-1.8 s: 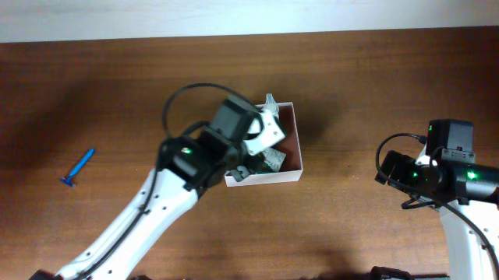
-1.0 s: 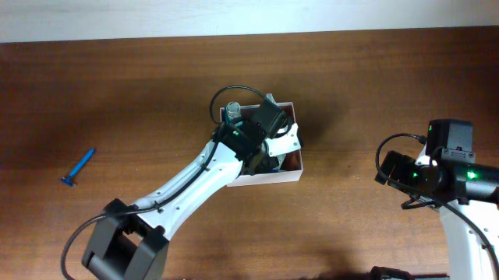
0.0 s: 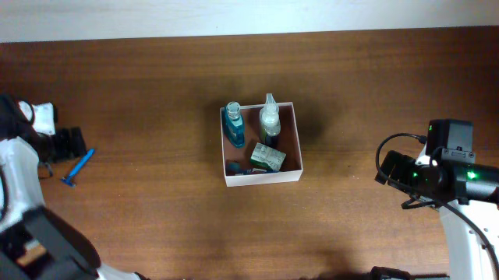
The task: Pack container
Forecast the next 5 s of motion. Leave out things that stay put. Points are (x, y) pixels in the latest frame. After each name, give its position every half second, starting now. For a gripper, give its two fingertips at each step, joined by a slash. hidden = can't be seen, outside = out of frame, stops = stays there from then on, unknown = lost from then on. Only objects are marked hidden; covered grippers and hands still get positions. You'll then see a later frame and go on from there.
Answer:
blue disposable razor: (78, 168) (78, 168) (87, 168) (89, 170) hidden hidden hidden (257, 166) stops
robot's left gripper: (51, 156)/(87, 146) (75, 171)/(107, 160) (89, 169)/(95, 167) (92, 169)/(93, 168) (114, 118)/(116, 118) (248, 133)/(249, 134) (265, 154)/(266, 156) (246, 128)/(260, 152) (116, 96)/(160, 101) (117, 119)/(164, 127) (121, 181)/(167, 184)
robot's right gripper: (383, 171)/(423, 191) (382, 171)/(421, 190) (382, 170)/(421, 190) (382, 170)/(421, 190) (382, 170)/(421, 190) (381, 171)/(421, 190) (381, 171)/(421, 190) (379, 168)/(418, 186) (334, 111)/(376, 107) (352, 136)/(397, 135) (361, 188)/(406, 187)

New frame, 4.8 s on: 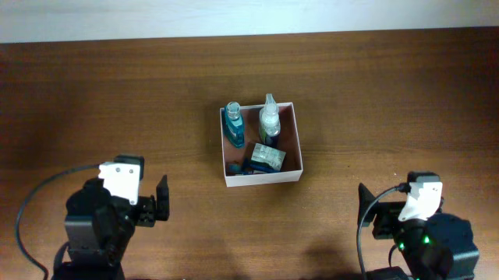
robot's left gripper: (118, 171)/(164, 176) (121, 182)/(166, 184) (121, 182)/(166, 185) (121, 182)/(166, 185) (121, 182)/(166, 185) (121, 182)/(166, 185) (130, 200)/(172, 203) (124, 171)/(169, 173) (131, 177)/(173, 179) stops
robot's right gripper: (360, 184)/(405, 183) (361, 188)/(406, 187) (361, 190)/(405, 189) (349, 167)/(389, 165) (345, 171)/(385, 168) stops

